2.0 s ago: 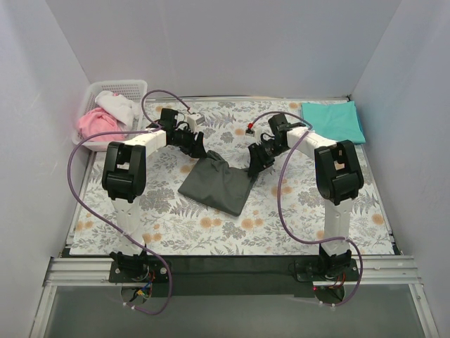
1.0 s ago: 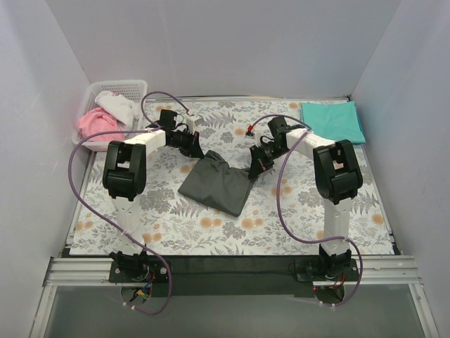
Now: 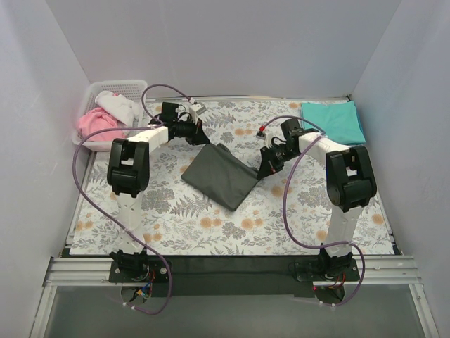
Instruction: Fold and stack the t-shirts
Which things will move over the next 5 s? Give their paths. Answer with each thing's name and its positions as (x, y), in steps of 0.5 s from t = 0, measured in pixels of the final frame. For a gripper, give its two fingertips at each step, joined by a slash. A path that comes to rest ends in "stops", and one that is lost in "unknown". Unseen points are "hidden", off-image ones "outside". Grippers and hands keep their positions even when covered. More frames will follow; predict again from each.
dark gray t-shirt: (221, 176) (225, 175) (238, 177) (236, 170) (234, 161) (233, 160) (233, 160) (233, 161) (233, 161) (233, 160) (238, 161)
robot's left gripper: (209, 141)/(211, 142) (211, 146)/(212, 147) (204, 161)/(206, 162) (202, 148)/(203, 149) (202, 142)/(205, 143) (200, 135)/(205, 135) (219, 173)/(222, 170) (217, 159)/(225, 164) (245, 172)/(249, 186) (252, 175)/(253, 177) (253, 162)/(254, 164)
robot's right gripper: (258, 178)/(258, 178) (259, 176)/(260, 175) (263, 158)/(263, 158) (260, 143)/(261, 142) (259, 143)/(261, 142) (256, 133)/(261, 130) (248, 178)/(250, 179) (256, 164)/(263, 162) (275, 158)/(286, 162) (270, 162)/(282, 171) (261, 153)/(270, 166)

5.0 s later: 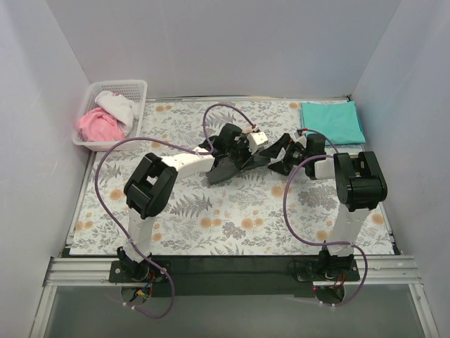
dark gray t-shirt: (238, 161) (239, 161) (240, 161) (255, 150) (286, 138) (308, 123) (317, 118) (321, 120) (325, 123) (328, 124) (328, 126)
robot's left gripper: (254, 162)/(255, 164) (255, 163)/(256, 165) (256, 164)/(257, 165) (232, 148)/(242, 158) (214, 156)/(226, 164) (213, 157)/(225, 166) (213, 155)/(226, 164) (213, 157)/(226, 166) (213, 156)/(226, 165) (213, 156)/(226, 166) (208, 153)/(222, 161)
robot's right gripper: (260, 153)/(269, 165) (254, 144)/(260, 156) (256, 150)/(257, 152) (269, 137)/(270, 137) (304, 123)/(305, 123) (321, 101)/(322, 101) (334, 98)/(336, 98) (344, 108)/(346, 108) (348, 115)/(349, 115) (350, 121)/(361, 121) (346, 109)/(371, 107)

